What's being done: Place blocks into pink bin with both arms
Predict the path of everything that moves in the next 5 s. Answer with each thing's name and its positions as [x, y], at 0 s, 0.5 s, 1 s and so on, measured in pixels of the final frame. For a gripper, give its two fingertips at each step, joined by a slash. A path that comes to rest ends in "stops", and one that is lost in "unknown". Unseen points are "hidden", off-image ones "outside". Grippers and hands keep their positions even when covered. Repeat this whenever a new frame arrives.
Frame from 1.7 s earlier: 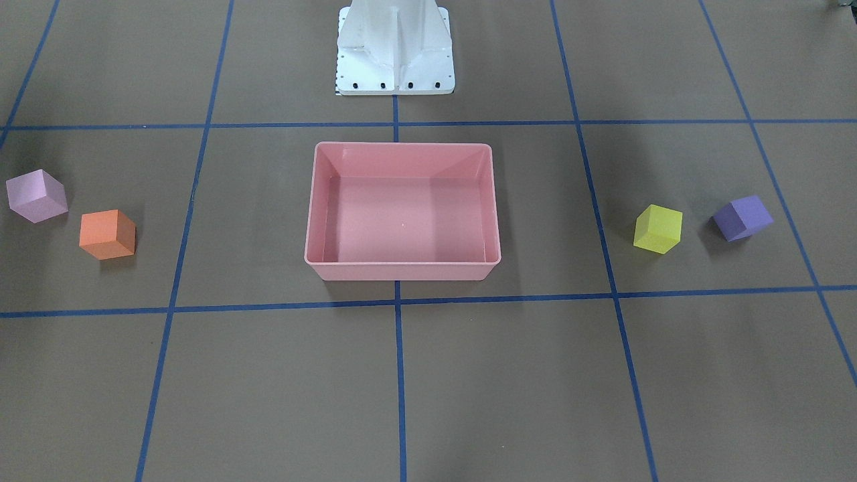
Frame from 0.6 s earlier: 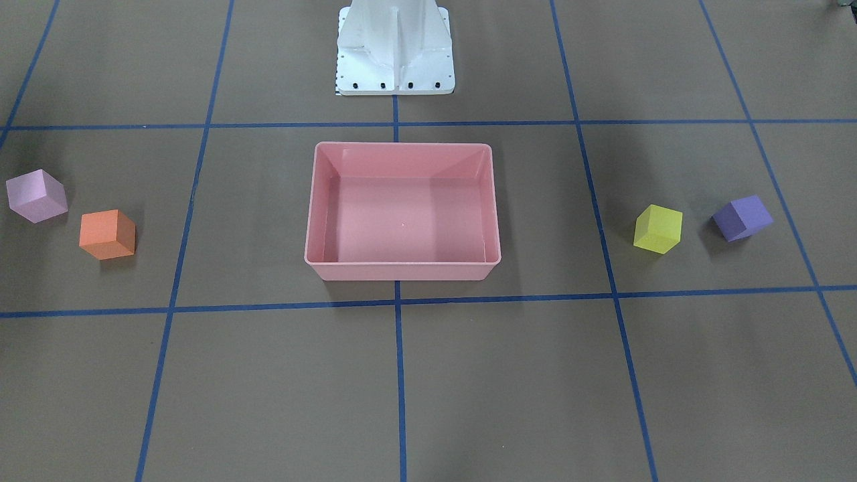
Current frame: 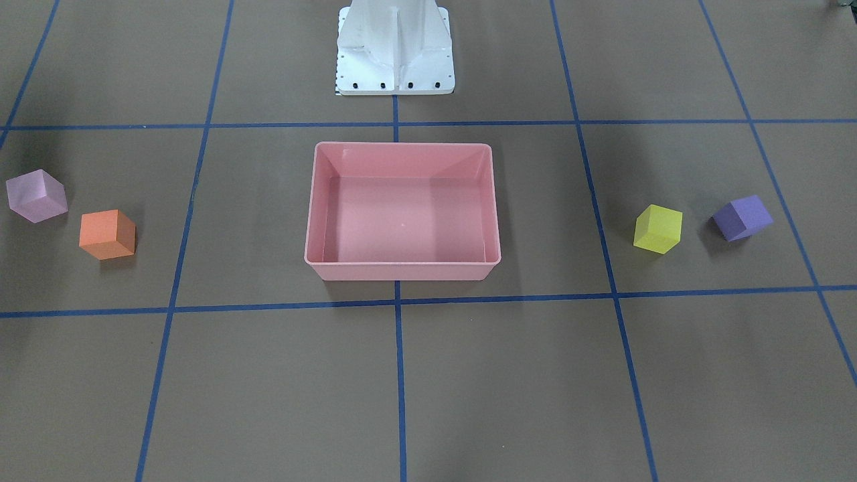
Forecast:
light pink block: [36, 195] [36, 195] [36, 195] [36, 195] [36, 195] [36, 195] [42, 198] [50, 201] [120, 206] [218, 213] [286, 203]
robot's left gripper: outside outside outside outside outside outside outside/[823, 199] [789, 221]/[742, 214] [716, 225]/[671, 212] [690, 227]/[646, 213] [683, 229]/[639, 215]
robot's right gripper: outside outside [9, 191]/outside [33, 188]/outside [48, 188]/outside [51, 188]/[1, 204] [47, 191]/[12, 202] [57, 193]/[27, 201] [106, 220]/[73, 226] [213, 218]/[180, 221] [314, 199]/[282, 200]

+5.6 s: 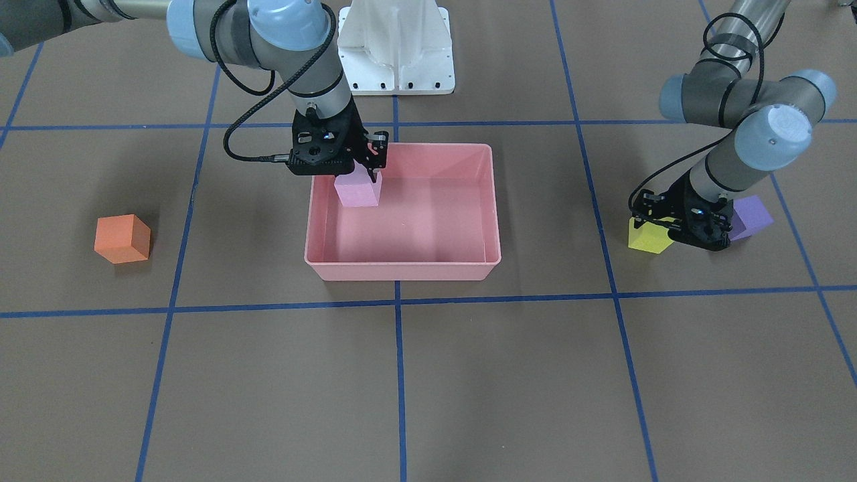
light pink block: [358, 185] [362, 193] [367, 202] [372, 211] stops
orange block: [122, 238] [122, 238] [122, 238] [122, 238] [122, 238] [122, 238] [121, 238] [121, 237] [121, 237] [146, 232] [230, 219]
yellow block: [652, 230] [589, 216] [526, 201] [462, 186] [438, 192] [425, 194] [421, 194] stops
robot's left gripper: [667, 232]/[636, 223] [621, 217]/[596, 213] [537, 181]/[510, 181] [467, 176]/[440, 179] [441, 186]/[415, 189] [438, 186]/[412, 190] [440, 185]/[409, 189] [441, 184]/[405, 189] [444, 185]/[402, 189] [537, 195]/[492, 194] [727, 213]/[680, 199]
robot's right gripper: [369, 181]/[339, 182] [379, 183]/[345, 184] [377, 177]/[328, 179] [274, 207]/[221, 206] [170, 239]/[114, 237] [139, 248]/[83, 247] [128, 247]/[73, 247] [136, 242]/[82, 244] [141, 238]/[92, 240] [142, 235]/[109, 237] [206, 237]/[172, 235]

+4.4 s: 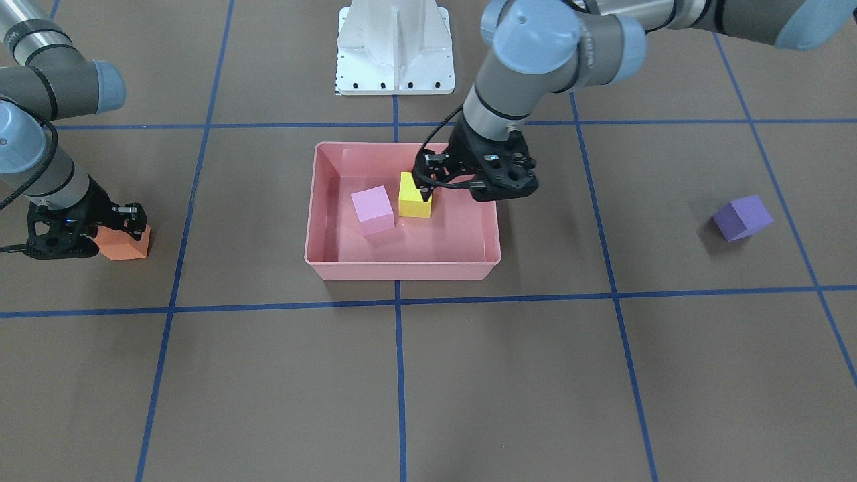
orange block: [122, 236] [206, 223] [289, 210] [340, 189] [378, 206] [398, 226] [400, 247] stops
dark purple block: [742, 218] [742, 218] [742, 218] [742, 218] [742, 218] [742, 218] [742, 218] [742, 218] [742, 218] [723, 218] [691, 218]
robot's left gripper: [490, 192]/[445, 194] [680, 208]/[634, 197] [817, 231]/[769, 213] [848, 237]/[799, 218] [849, 237]/[799, 219] [847, 225]/[797, 207] [810, 211]/[766, 207] [781, 204]/[743, 211] [770, 210]/[733, 218] [764, 216]/[728, 223] [746, 221]/[722, 226]
robot's right gripper: [137, 237]/[103, 238] [179, 237]/[145, 237] [291, 217]/[257, 212] [364, 189]/[333, 186] [401, 208]/[370, 205] [413, 221]/[383, 218] [424, 222]/[379, 218] [415, 224]/[365, 219] [379, 239]/[327, 234] [364, 244]/[312, 238] [342, 246]/[290, 240]

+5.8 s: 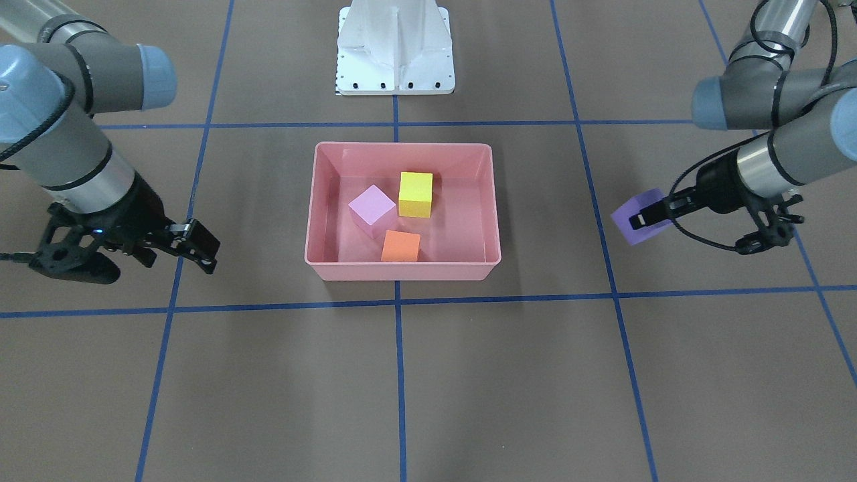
dark purple block: [641, 217] [550, 205] [461, 193] [457, 192] [460, 224] [461, 232] stops
robot's left gripper: [591, 204]/[567, 212] [485, 188]/[458, 195] [472, 188]/[445, 195] [471, 187]/[444, 194] [478, 182]/[439, 192] [490, 162]/[446, 170] [611, 147]/[564, 145] [795, 169]/[739, 161] outside/[852, 167] outside outside/[852, 150]
robot's right gripper: [178, 271]/[121, 266] [127, 268]/[68, 264] [124, 267]/[66, 263] [124, 267]/[66, 263] [124, 267]/[65, 263] [89, 261]/[31, 255] outside outside outside outside outside

